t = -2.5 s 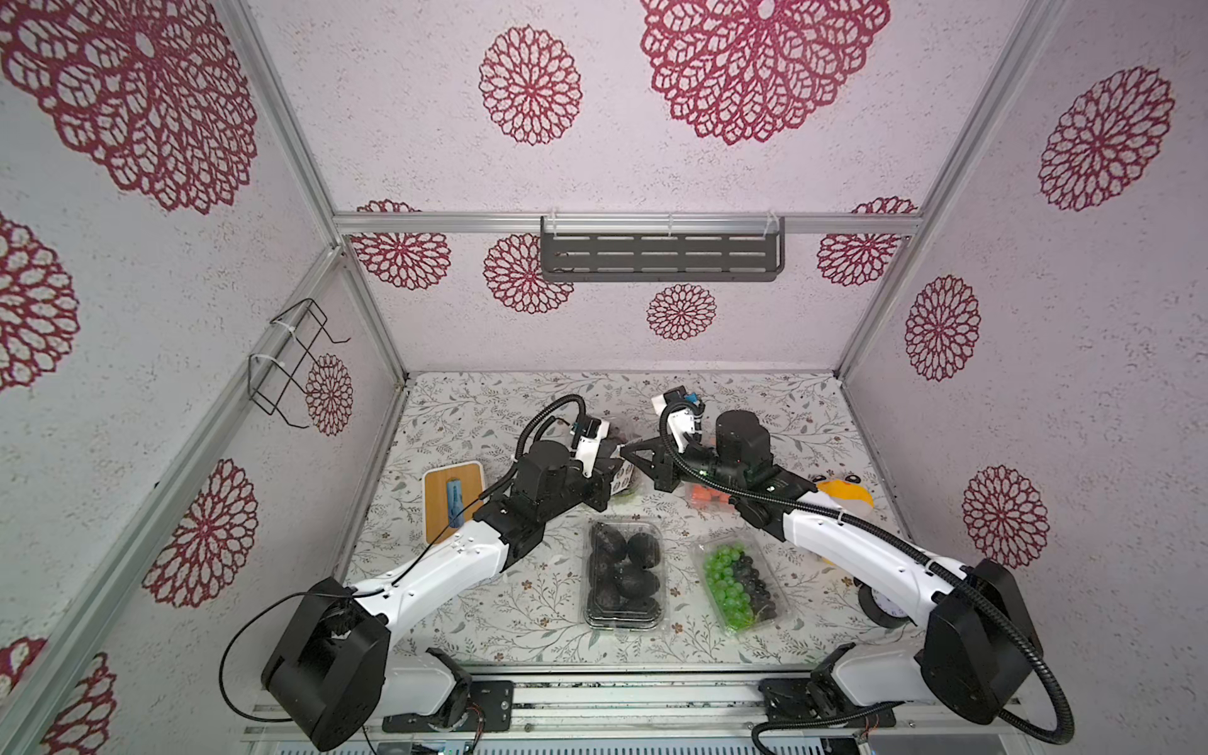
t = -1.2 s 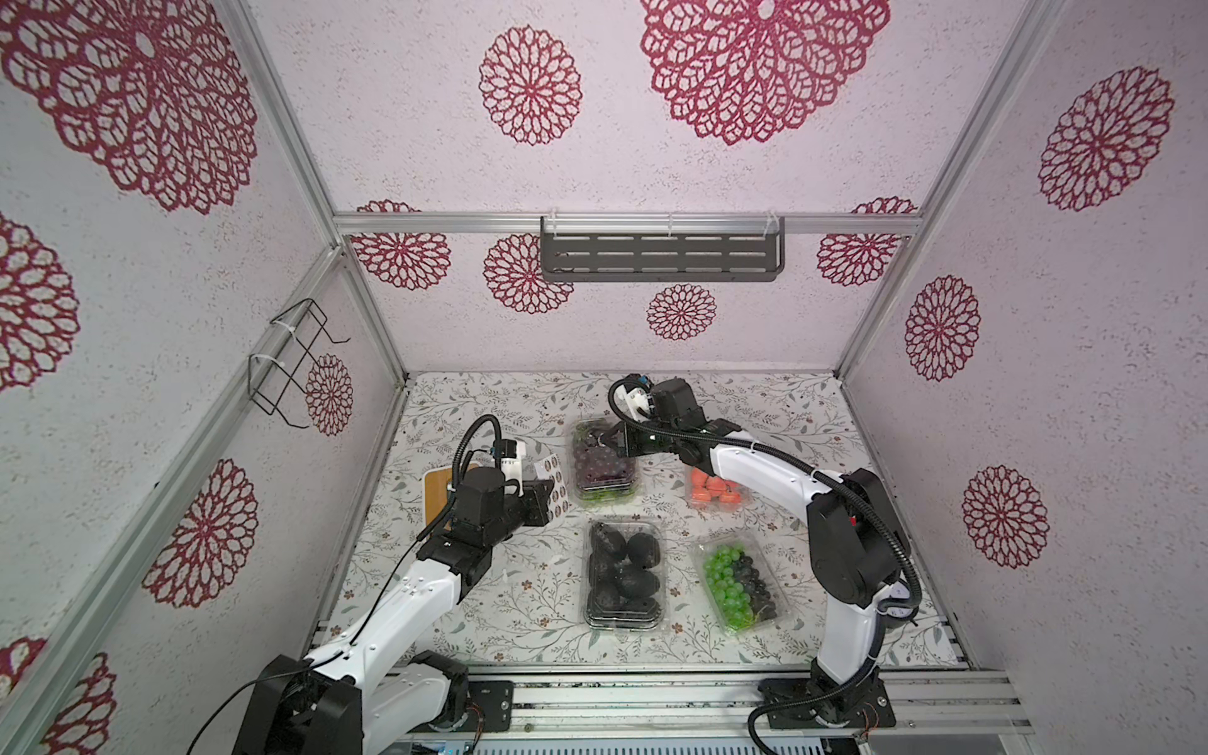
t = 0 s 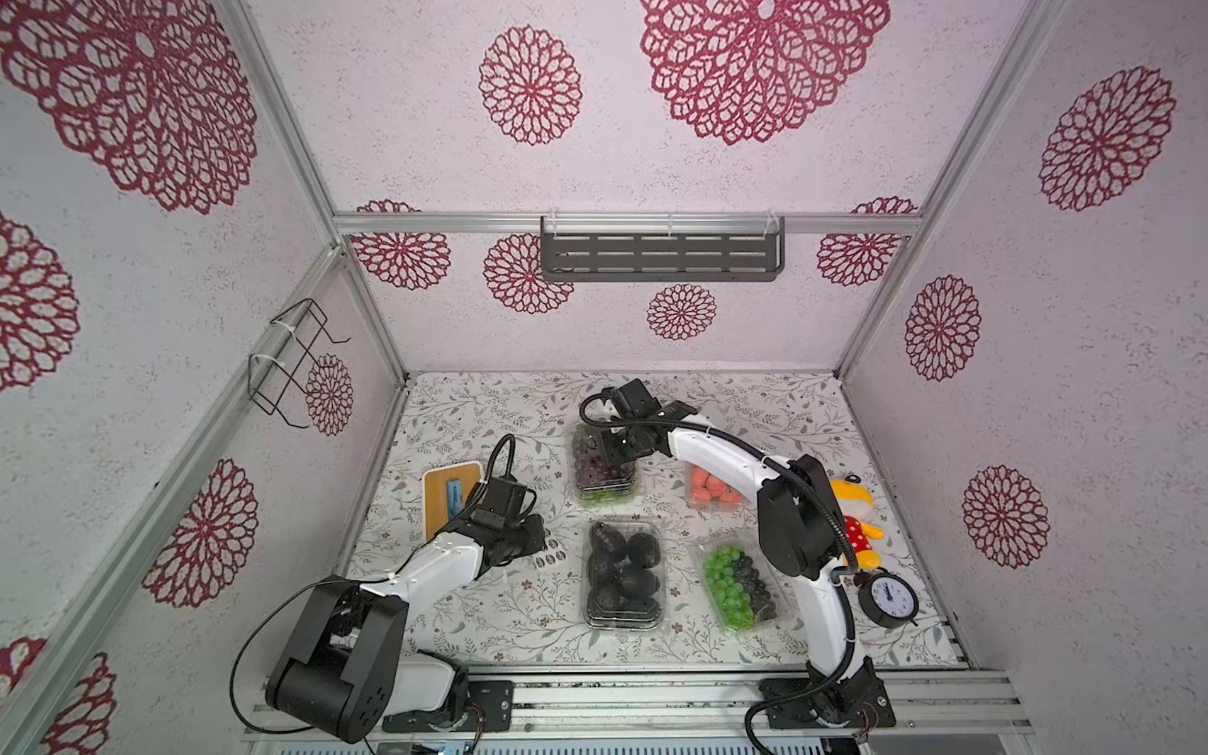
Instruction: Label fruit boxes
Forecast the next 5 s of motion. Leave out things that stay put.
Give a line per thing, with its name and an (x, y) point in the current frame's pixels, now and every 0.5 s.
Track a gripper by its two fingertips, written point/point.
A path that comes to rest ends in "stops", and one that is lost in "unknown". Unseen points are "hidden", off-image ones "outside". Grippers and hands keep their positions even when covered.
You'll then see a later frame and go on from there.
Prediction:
robot's left gripper: (535, 537)/(537, 537) (535, 538)/(537, 538) (537, 537)/(539, 536) (539, 537)/(541, 536) (539, 535)/(541, 535) (538, 535)/(543, 534) (530, 538)/(554, 533) (535, 501)/(562, 498) (594, 447)/(603, 448) (603, 443)/(613, 444) (603, 441)/(613, 442)
robot's right gripper: (605, 453)/(606, 452) (609, 452)/(610, 452) (598, 455)/(615, 449) (597, 453)/(614, 448) (584, 457)/(601, 453) (581, 462)/(608, 454) (587, 459)/(615, 451) (590, 455)/(614, 450) (599, 443)/(614, 433) stops

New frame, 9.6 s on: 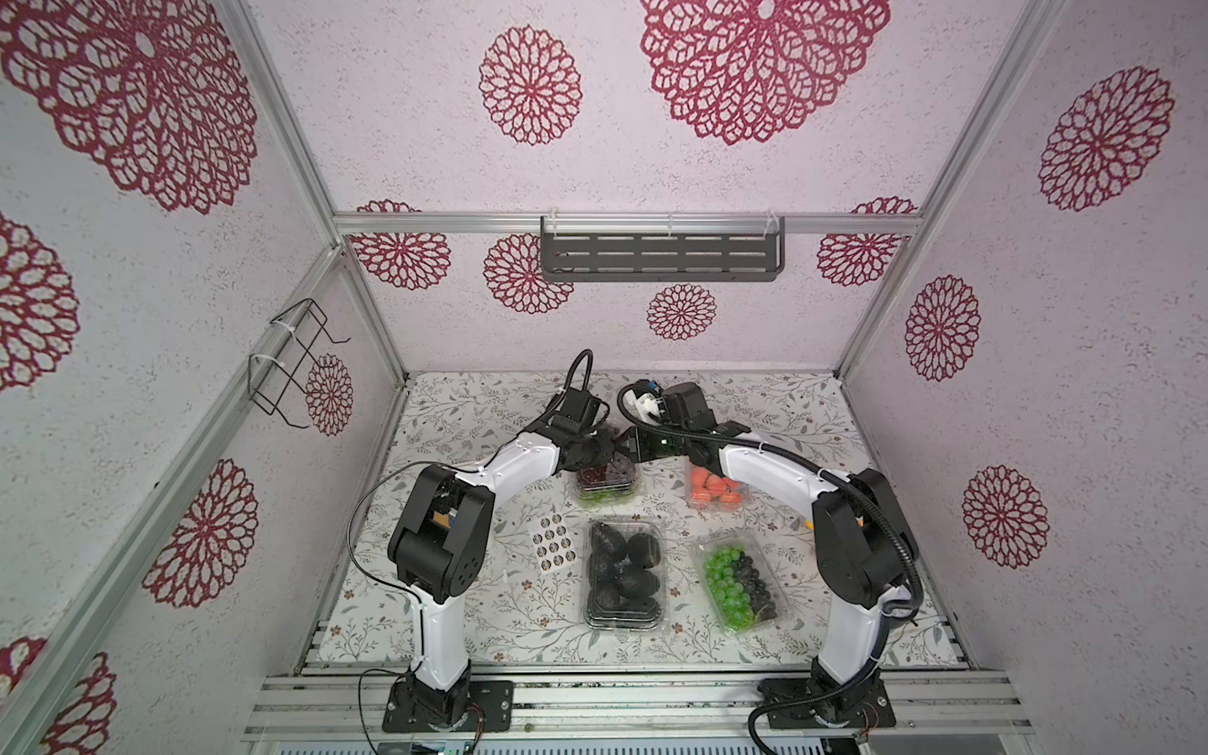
robot's left gripper: (606, 453)/(607, 453) (606, 454)/(607, 454) (606, 456)/(607, 456) (602, 458)/(609, 457) (598, 458)/(613, 455) (598, 459)/(616, 454) (599, 458)/(619, 453) (596, 460)/(619, 454) (583, 468)/(612, 462) (541, 496)/(575, 489) (520, 545)/(564, 530)
robot's right gripper: (613, 444)/(617, 444) (609, 452)/(610, 452) (608, 448)/(609, 448) (607, 448)/(608, 448) (606, 450)/(607, 450) (602, 456)/(603, 456) (601, 455)/(601, 455) (601, 455)/(601, 456) (601, 451)/(601, 451) (595, 454)/(595, 454) (590, 457)/(598, 455)

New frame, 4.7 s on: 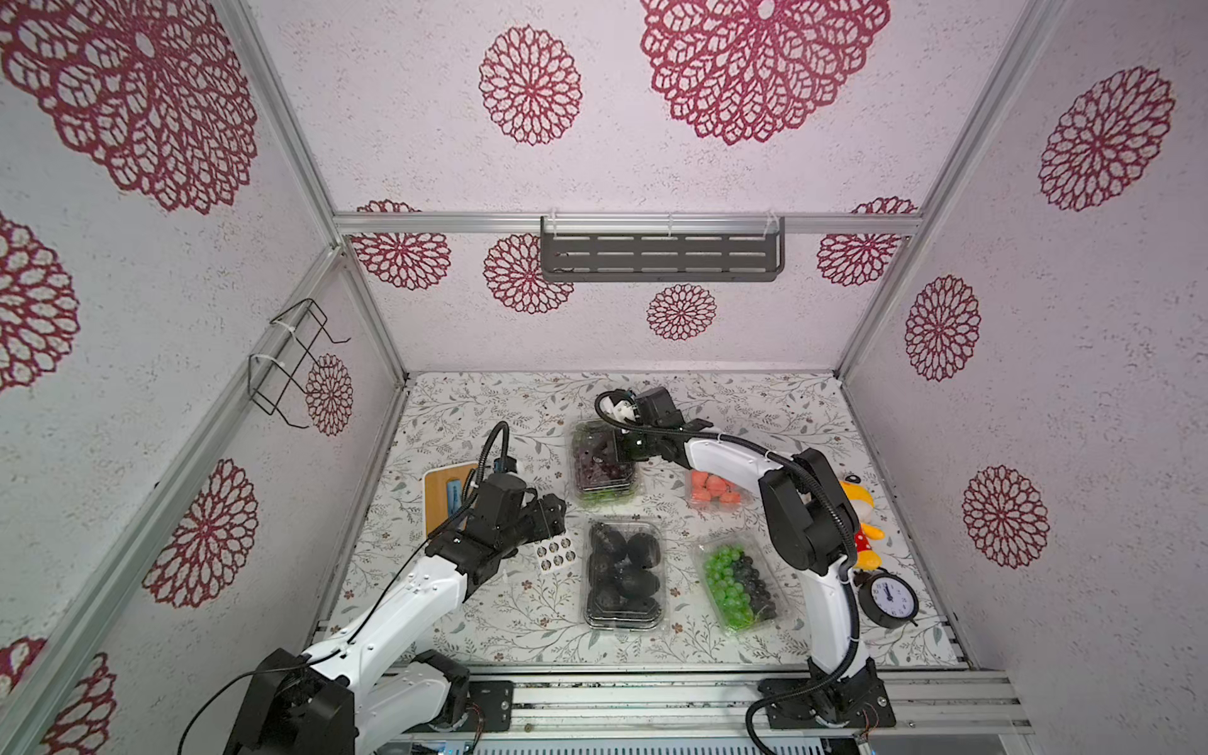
white sheet of round stickers: (553, 542) (553, 542) (553, 542) (552, 543) (544, 551) (542, 548) (563, 504) (579, 480) (590, 469) (612, 462) (632, 472)
robot's left gripper: (530, 515)/(564, 505) (524, 548)/(569, 534) (533, 539)/(573, 525) (531, 538)/(566, 526) (533, 541)/(556, 533) (535, 541)/(549, 538) (555, 477)/(568, 476) (578, 452)/(591, 454) (585, 451)/(600, 454) (564, 432)/(601, 450) (613, 437)/(628, 464)
robot's right gripper: (594, 453)/(594, 453) (598, 444)/(606, 441) (613, 448)/(622, 444) (617, 445)/(626, 441) (617, 444)/(626, 440) (616, 440)/(625, 437) (617, 462)/(626, 453) (588, 495)/(592, 480) (584, 487)/(584, 487) (619, 478)/(619, 477) (642, 496)/(642, 495)

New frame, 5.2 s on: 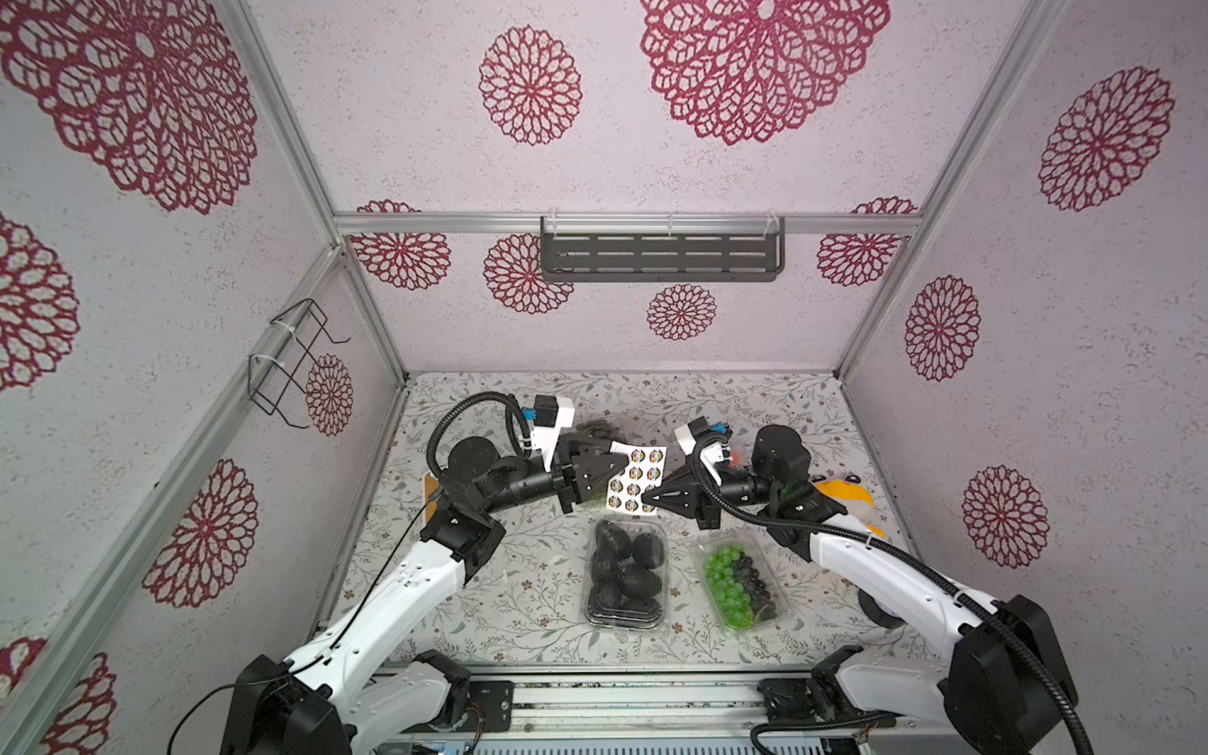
white sheet of round stickers: (634, 479) (633, 478) (632, 481) (633, 484) (634, 487) (633, 491) (632, 494) stops
robot's left gripper: (621, 446)/(626, 459) (626, 452)/(626, 453) (629, 460)/(629, 460) (628, 461)/(628, 461) (630, 462)/(630, 463) (630, 462)/(631, 464) (628, 463)/(629, 466) (629, 467)/(629, 468) (631, 469)/(631, 470) (630, 472)/(630, 473) (625, 481)/(626, 485)
robot's right gripper: (643, 497)/(642, 496) (643, 502)/(642, 495) (645, 469)/(642, 451) (643, 463)/(643, 462) (644, 467)/(643, 466) (643, 473)/(642, 472) stops

